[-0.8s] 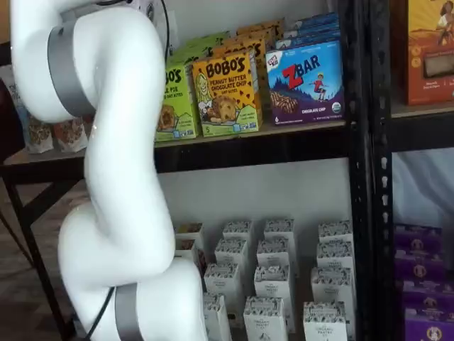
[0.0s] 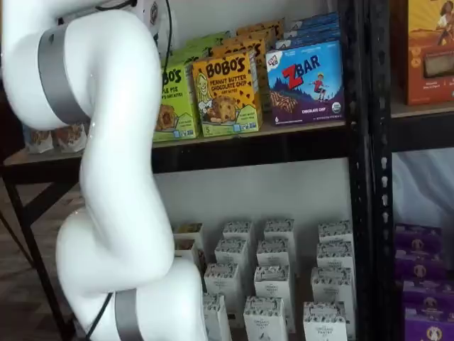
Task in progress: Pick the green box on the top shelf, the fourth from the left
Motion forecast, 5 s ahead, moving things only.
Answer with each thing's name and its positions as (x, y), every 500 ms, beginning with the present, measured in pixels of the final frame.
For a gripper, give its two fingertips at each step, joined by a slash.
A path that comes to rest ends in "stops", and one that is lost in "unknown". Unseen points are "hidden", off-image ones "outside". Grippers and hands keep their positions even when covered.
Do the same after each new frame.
robot gripper: (135, 59)/(157, 59) (142, 64)/(163, 63) (149, 69)/(168, 68) (154, 76)/(172, 74) (156, 83)/(174, 79) (158, 85)/(173, 81) (160, 85)/(172, 81) stops

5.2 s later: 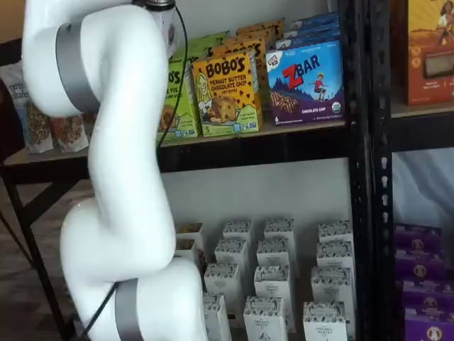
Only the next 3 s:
green Bobo's apple pie box: (170, 102) (168, 102) (162, 95) (153, 87) (147, 84) (146, 90) (148, 102)
robot gripper: (162, 84)/(170, 81) (160, 82)/(169, 80) (155, 75)/(163, 72) (145, 65)/(154, 63) (138, 59)/(147, 57) (137, 64)/(147, 62) (138, 75)/(148, 73)

